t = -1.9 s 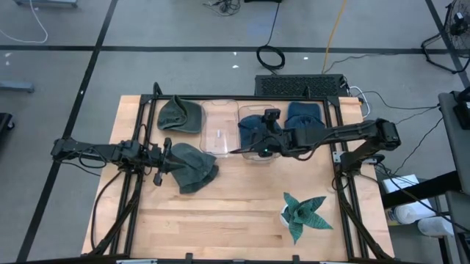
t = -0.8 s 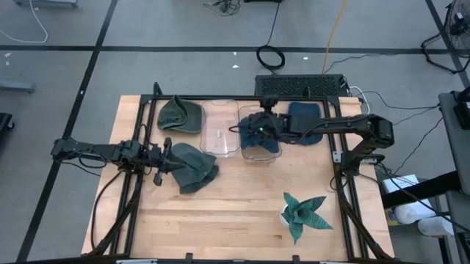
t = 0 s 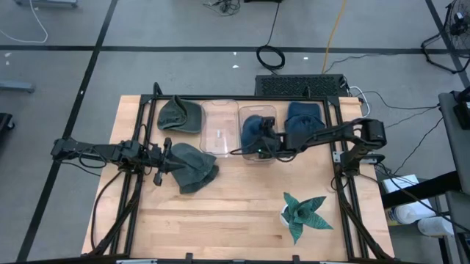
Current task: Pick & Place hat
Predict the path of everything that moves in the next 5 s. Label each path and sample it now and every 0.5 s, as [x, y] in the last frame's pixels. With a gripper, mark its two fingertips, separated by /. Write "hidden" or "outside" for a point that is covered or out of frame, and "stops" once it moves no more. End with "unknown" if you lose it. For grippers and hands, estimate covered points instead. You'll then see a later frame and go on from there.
robot's right gripper: [255, 135]/[257, 123] [252, 132]/[254, 119] [252, 129]/[254, 116] [261, 126]/[264, 112] [287, 121]/[291, 106] [304, 119]/[307, 105] [306, 113]/[313, 100] [303, 112]/[315, 107] [312, 121]/[325, 119] [316, 133]/[328, 133] [312, 130]/[323, 130]

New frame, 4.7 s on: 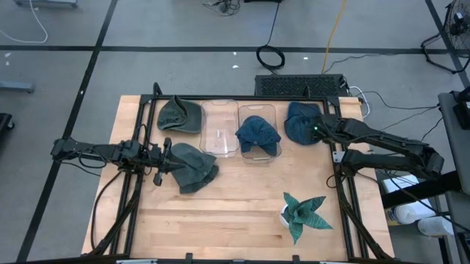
blue cap: [304, 123] [304, 123] [304, 123] [304, 123] [304, 123] [306, 123] [305, 122] [304, 120] [309, 112] [317, 107] [322, 100]
robot's right gripper: [311, 132]/[323, 132] [312, 130]/[323, 130] [313, 129]/[324, 130] [310, 130]/[320, 132] [310, 131]/[320, 133] [314, 131]/[318, 132] [317, 130]/[317, 130] [315, 123]/[315, 123] [320, 106]/[320, 106] [327, 95]/[327, 95] [335, 86]/[335, 86]

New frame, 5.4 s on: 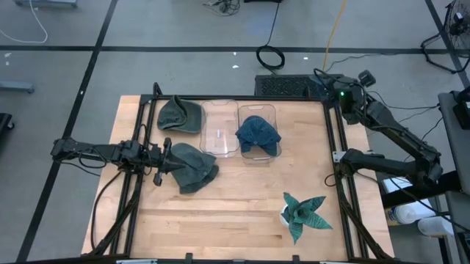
blue cap: [325, 92] [319, 85] [308, 84] [296, 86] [282, 92] [271, 105] [271, 109] [266, 118] [262, 124] [259, 128] [258, 130]
robot's right gripper: [346, 75]/[346, 75] [338, 67]/[338, 67] [323, 67]/[323, 67] [310, 67]/[310, 67] [291, 76]/[291, 76] [276, 88]/[276, 88] [274, 92]/[274, 92] [262, 107]/[262, 107] [247, 118]/[247, 118] [242, 129]/[242, 129] [239, 136]/[239, 135]

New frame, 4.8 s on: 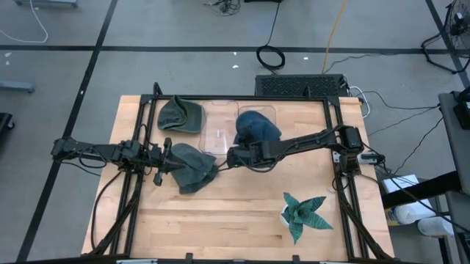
blue cap: [258, 130] [258, 131] [258, 130] [258, 131] [258, 131] [258, 131] [258, 132] [258, 133] [258, 133] [260, 137] [262, 141]
robot's right gripper: [239, 135]/[239, 135] [241, 135]/[240, 132] [242, 141]/[241, 131] [245, 148]/[245, 135] [246, 155]/[246, 141] [240, 147]/[240, 132] [240, 124]/[242, 112] [245, 126]/[246, 116] [244, 131]/[245, 121] [244, 129]/[245, 119] [244, 125]/[244, 114]

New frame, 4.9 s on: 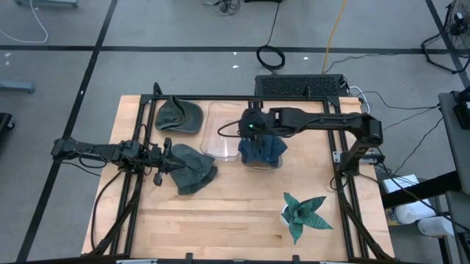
robot's left gripper: [186, 163]/[186, 167] [186, 163]/[186, 167] [186, 163]/[186, 167] [186, 163]/[186, 167] [186, 163]/[186, 167] [186, 163]/[186, 167] [186, 163]/[186, 167] [186, 163]/[186, 167] [186, 163]/[186, 166] [186, 161]/[185, 165] [186, 147]/[187, 153]
robot's right gripper: [244, 126]/[244, 114] [244, 122]/[246, 109] [236, 142]/[236, 129] [235, 152]/[234, 139] [261, 154]/[259, 141] [286, 151]/[286, 139] [289, 146]/[291, 135] stops

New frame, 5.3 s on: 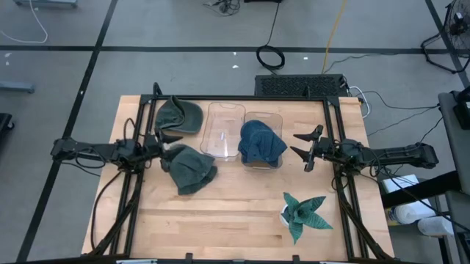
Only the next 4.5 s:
robot's left gripper: [183, 137]/[186, 147] [170, 119]/[176, 128] [163, 97]/[172, 106] [159, 82]/[171, 91] [160, 79]/[169, 87] [153, 72]/[160, 79] [161, 67]/[165, 76] [170, 77]/[174, 87] [160, 91]/[167, 100] [159, 112]/[164, 120]

